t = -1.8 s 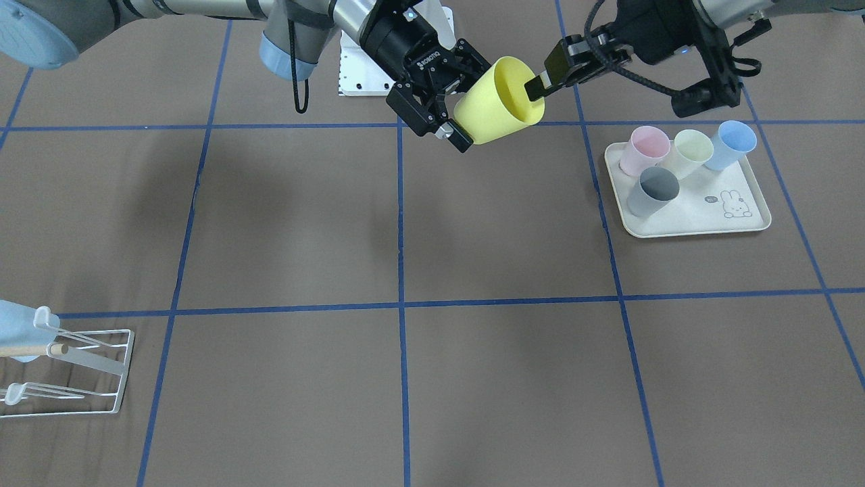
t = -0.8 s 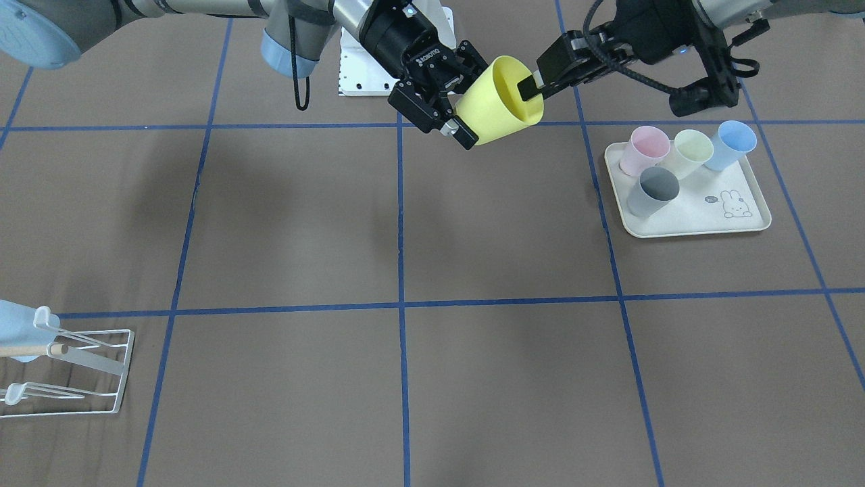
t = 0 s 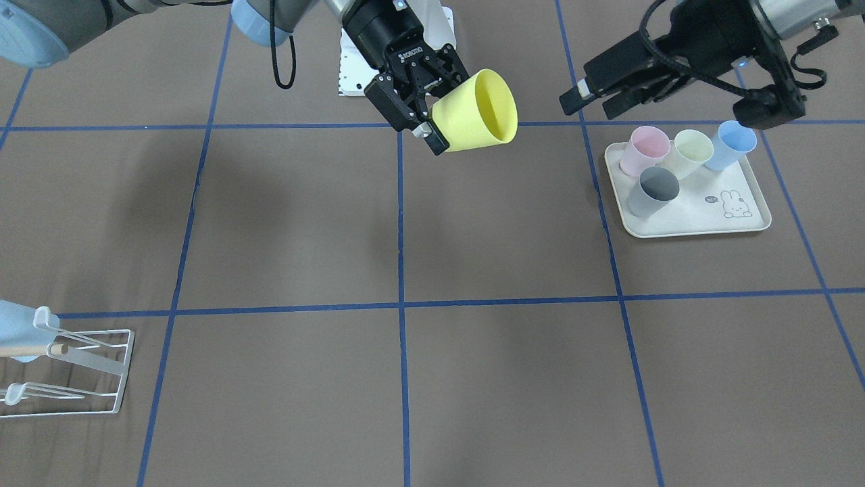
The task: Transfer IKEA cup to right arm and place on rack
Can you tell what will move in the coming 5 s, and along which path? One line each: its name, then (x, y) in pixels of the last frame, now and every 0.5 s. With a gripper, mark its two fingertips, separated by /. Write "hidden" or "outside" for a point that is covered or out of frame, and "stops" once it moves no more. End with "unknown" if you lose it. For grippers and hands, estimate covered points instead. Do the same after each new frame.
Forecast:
yellow cup: (474, 112) (388, 178) (307, 239) hidden hidden hidden hidden hidden hidden hidden hidden
robot's left gripper: (603, 113)/(563, 108) (679, 185)/(637, 177) (772, 212)/(720, 199) (819, 214)/(765, 198) (850, 216)/(795, 198) (854, 214)/(798, 196) (853, 214)/(798, 196) (852, 214)/(797, 196) (852, 214)/(797, 196) (850, 213)/(796, 195) (844, 211)/(791, 193)
robot's right gripper: (473, 131)/(445, 151) (408, 177)/(379, 194) (293, 241)/(265, 261) (157, 289)/(133, 312) outside outside outside outside outside outside outside

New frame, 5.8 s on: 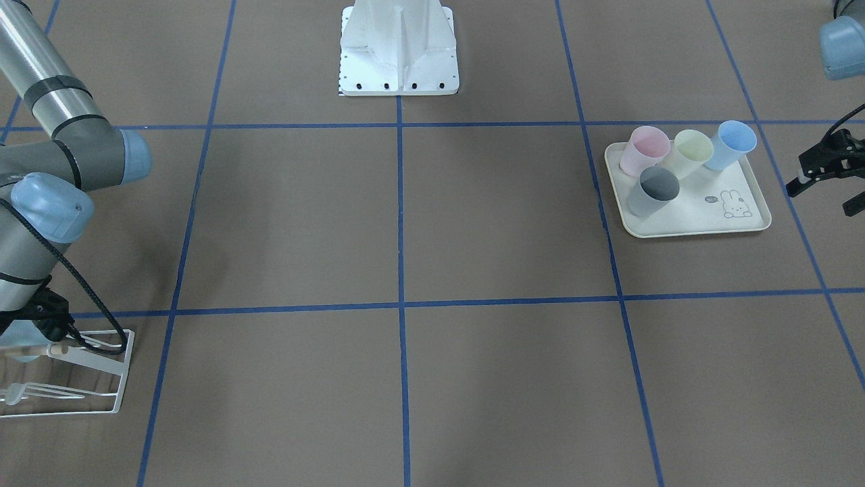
robot's left gripper: (844, 211)/(791, 193) (844, 211)/(791, 193) (844, 211)/(791, 193) (846, 210)/(792, 191) (859, 213)/(800, 197) (801, 212)/(747, 198) (733, 210)/(684, 199) (723, 201)/(676, 191) (710, 195)/(664, 189) (710, 189)/(666, 183) (695, 189)/(666, 185)
robot's right gripper: outside outside outside outside (33, 306)/outside (136, 268)/(63, 303) (204, 236)/(138, 268) (266, 189)/(207, 222) (274, 184)/(215, 216) stops

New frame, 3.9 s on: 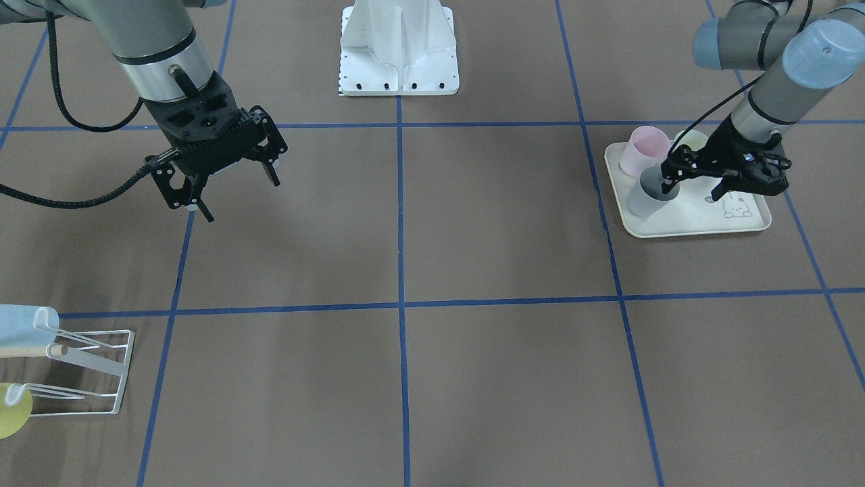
grey cup: (653, 192) (653, 192) (653, 192) (652, 190) (650, 188) (628, 184) (602, 180) (576, 175) (547, 162) (518, 147) (489, 132)
robot's left gripper: (713, 197)/(667, 190) (711, 190)/(666, 183) (698, 189)/(667, 185) (688, 190)/(668, 186) (675, 187)/(674, 186) (691, 192)/(690, 192) (677, 200)/(676, 200) (612, 172)/(611, 172) (558, 140)/(557, 140) (533, 125)/(532, 125) (520, 120)/(520, 120)
robot's right gripper: (273, 184)/(214, 216) (276, 184)/(218, 216) (279, 185)/(221, 216) (279, 185)/(222, 216) (280, 184)/(223, 216) (282, 188)/(224, 219) (299, 189)/(242, 219) (354, 188)/(302, 220) (406, 190)/(359, 225) (430, 176)/(384, 209) (451, 156)/(407, 187)

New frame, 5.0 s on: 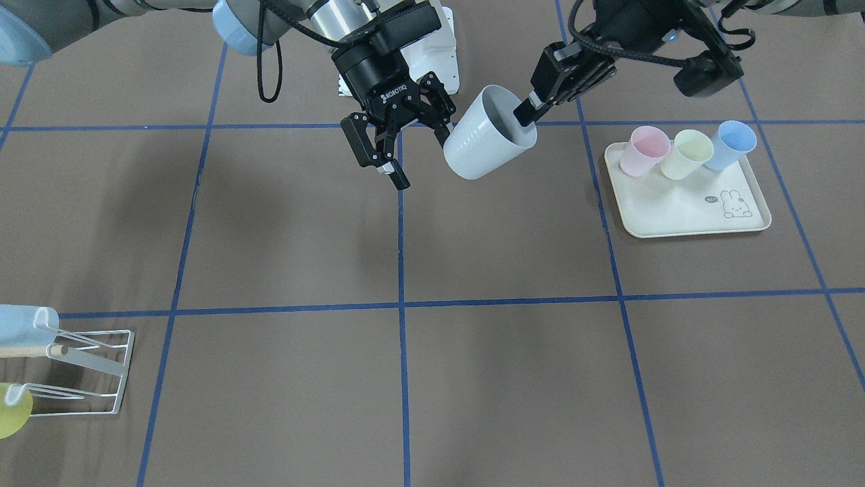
grey cup: (489, 133) (493, 121) (497, 110) (496, 104) (490, 105) (484, 105) (475, 103) (466, 100) stops
robot's left gripper: (520, 120)/(520, 120) (517, 117)/(516, 117) (524, 98)/(524, 98) (532, 98)/(532, 98) (524, 97)/(523, 97) (518, 98)/(517, 98) (505, 94)/(504, 94) (499, 93)/(498, 93) (494, 92)/(493, 92) stops
robot's right gripper: (451, 156)/(407, 187) (466, 133)/(424, 162) (467, 125)/(424, 153) (465, 123)/(421, 150) (465, 122)/(419, 147) (465, 121)/(422, 145) (467, 119)/(424, 143) (468, 118)/(424, 141) stops

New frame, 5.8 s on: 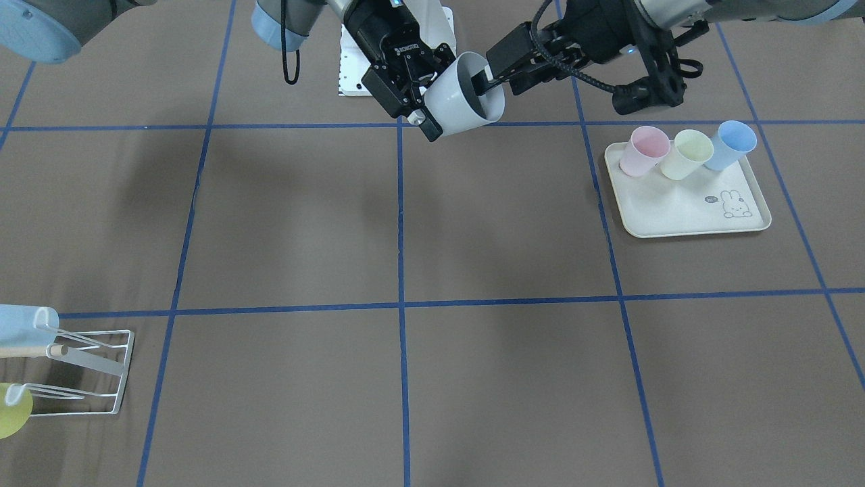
grey cup: (462, 95) (450, 114) (435, 135) (388, 173) (341, 210) (285, 236) (184, 267) (89, 297) (47, 324) (6, 351) (0, 377)
robot's left gripper: (510, 88)/(477, 87) (543, 78)/(497, 71) (608, 103)/(565, 88) (686, 165)/(644, 151) (769, 197)/(721, 182) (842, 203)/(785, 187) (856, 198)/(799, 179) (864, 192)/(807, 173) (858, 186)/(804, 167) (855, 175)/(803, 155) (853, 167)/(802, 148)
robot's right gripper: (467, 123)/(439, 137) (466, 122)/(437, 137) (441, 159)/(406, 173) (404, 194)/(368, 209) (342, 215)/(303, 231) (279, 236)/(241, 254) (172, 266)/(137, 288) (53, 294)/(33, 325) outside outside outside

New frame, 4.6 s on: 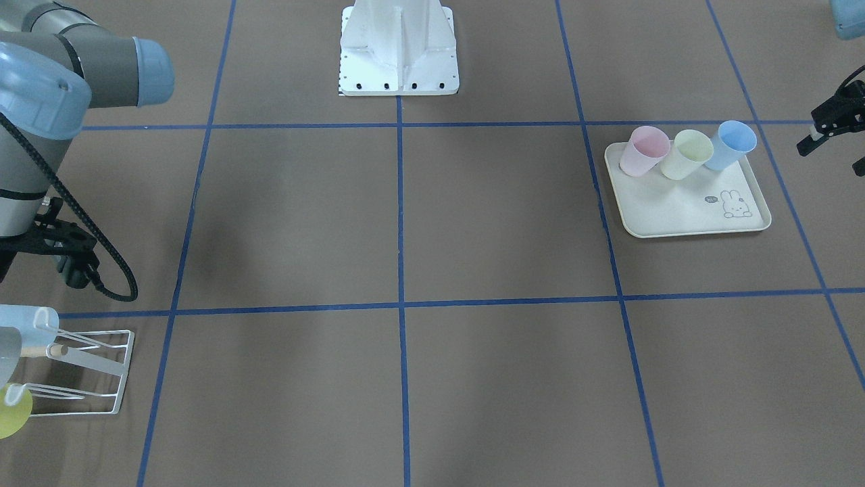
grey cup: (0, 354) (0, 381) (0, 406) (0, 405) (0, 405) (3, 407) (25, 404) (38, 399) stops
robot's left gripper: (854, 172)/(802, 153) (853, 167)/(801, 148) (852, 168)/(801, 150) (851, 171)/(800, 152) (851, 171)/(800, 153) (851, 172)/(800, 154) (850, 173)/(799, 154) (849, 172)/(799, 155) (853, 173)/(801, 155) outside/(810, 170) (840, 186)/(781, 174)
robot's right gripper: outside outside outside outside outside outside outside outside outside (24, 356)/outside (132, 303)/(68, 346)

